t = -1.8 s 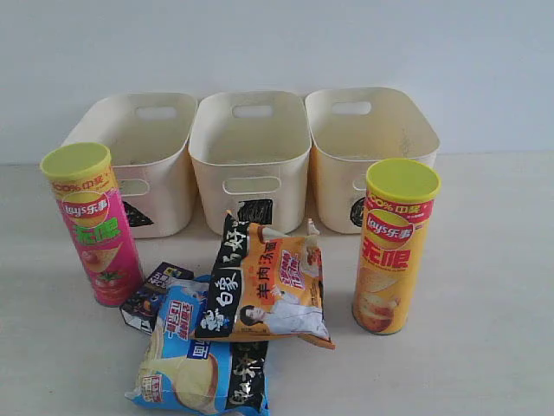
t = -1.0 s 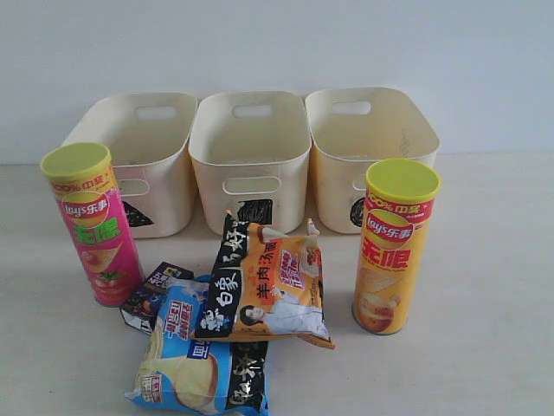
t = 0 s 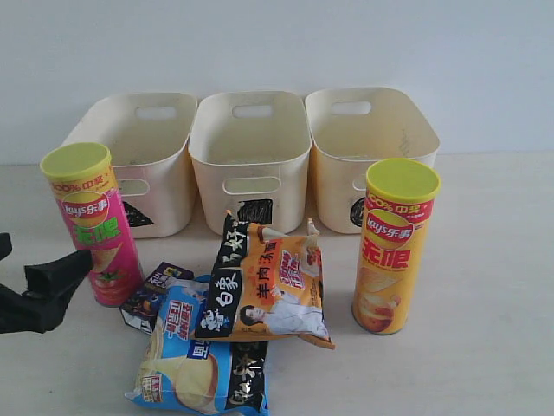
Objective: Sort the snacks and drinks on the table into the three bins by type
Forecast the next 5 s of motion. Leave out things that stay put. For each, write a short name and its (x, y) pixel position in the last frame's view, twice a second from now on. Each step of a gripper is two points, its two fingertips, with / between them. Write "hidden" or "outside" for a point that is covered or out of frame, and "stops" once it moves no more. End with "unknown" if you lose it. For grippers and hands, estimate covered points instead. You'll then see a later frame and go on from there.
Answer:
pink chip can: (95, 225) (95, 225) (96, 225) (87, 214) (49, 128) (39, 43) (107, 80) (148, 111) (145, 126) (141, 133) (141, 133)
robot's left gripper: (8, 243)/(80, 257) (52, 209)/(124, 221) (80, 211)/(125, 219) (68, 199)/(115, 206) (15, 111)/(67, 110) (10, 27)/(64, 29) (116, 59)/(157, 65) (129, 99)/(167, 105) (126, 96)/(181, 105) (87, 71)/(150, 80) (90, 29)/(158, 46)

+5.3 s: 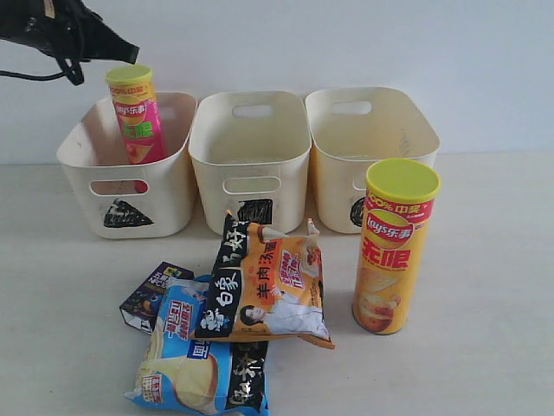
yellow chip can: (392, 245) (392, 245) (392, 245) (392, 245) (392, 245) (396, 245) (397, 244) (388, 242) (397, 203) (352, 122) (229, 59)
robot's left gripper: (88, 35)/(100, 39) (77, 36)/(83, 38) (196, 91)/(199, 94) (302, 204)/(310, 221) (338, 211)/(371, 283) (375, 200)/(423, 266) (377, 199)/(425, 256) (391, 204)/(423, 242) (410, 167)/(442, 209) (376, 75)/(417, 113) outside/(241, 17)

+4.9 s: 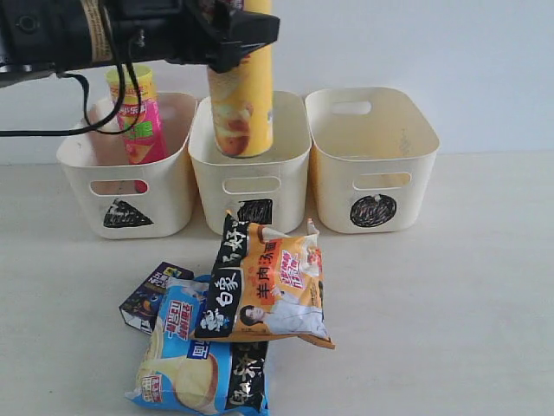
yellow chip can: (239, 56) (189, 70) (140, 83) (90, 97) (94, 125) (97, 154) (98, 159) stops
robot's left gripper: (237, 2)/(278, 23) (88, 1)/(131, 13) (63, 45)/(105, 58) (76, 62)/(116, 74) (85, 89)/(125, 100) (81, 79)/(134, 93) (62, 46)/(73, 49) outside outside outside outside

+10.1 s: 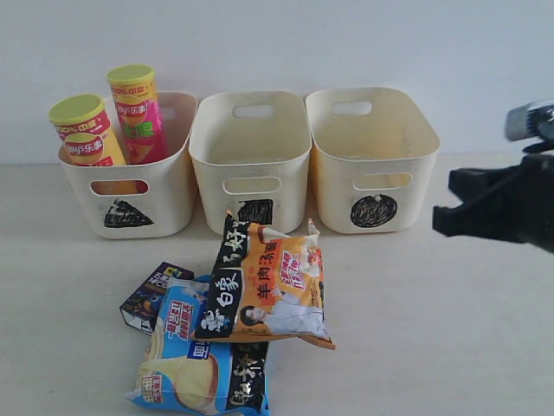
orange noodle packet: (266, 283) (266, 283) (266, 283) (266, 283) (266, 283) (266, 283) (260, 283) (256, 241) (253, 199) (249, 157) (307, 122)
robot's right gripper: (454, 181)/(454, 181) (404, 269)/(404, 269) (504, 239)/(504, 239) outside (403, 283)/(405, 283) (303, 281)/(352, 293) (255, 281)/(304, 295) (255, 280)/(273, 286) (244, 253)/(261, 260) (266, 158)/(281, 167) (350, 59)/(366, 68)

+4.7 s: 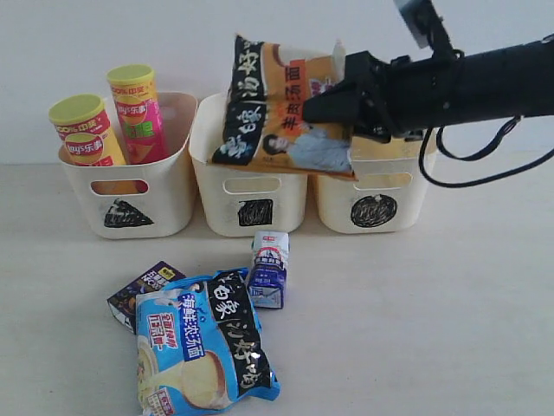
orange noodle packet: (287, 110) (320, 129) (354, 149) (374, 162) (373, 167) (371, 172) stops
blue noodle packet: (201, 345) (201, 345) (201, 345) (201, 345) (201, 345) (201, 345) (201, 345) (201, 345) (200, 346) (197, 348) (186, 359)
robot's right gripper: (303, 110)/(316, 121) (365, 61)/(381, 68) (378, 100)/(395, 103) (365, 101)/(409, 106) (401, 100)/(401, 100) (390, 188)/(390, 188) (337, 262)/(337, 262) (246, 325)/(298, 312) (227, 346)/(284, 326) (197, 345)/(254, 334) (206, 354)/(222, 350)

